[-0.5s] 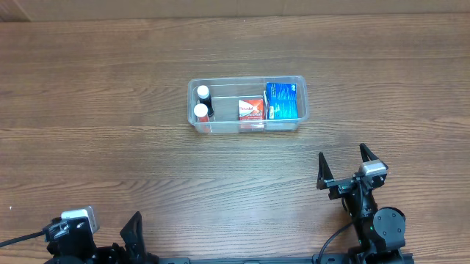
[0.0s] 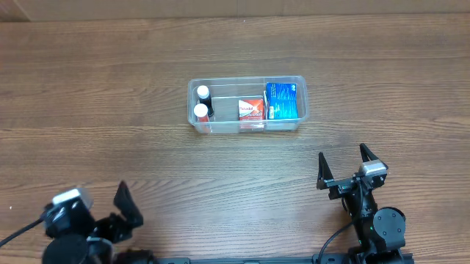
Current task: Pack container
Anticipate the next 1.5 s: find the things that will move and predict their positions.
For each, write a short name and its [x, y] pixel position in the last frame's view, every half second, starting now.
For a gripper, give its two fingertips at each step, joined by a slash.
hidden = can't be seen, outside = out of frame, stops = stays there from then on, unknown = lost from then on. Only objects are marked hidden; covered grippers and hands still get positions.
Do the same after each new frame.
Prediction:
robot's left gripper: [78, 203]/[123, 186] [109, 155]/[148, 150] [120, 158]/[157, 154] [120, 158]/[157, 154]

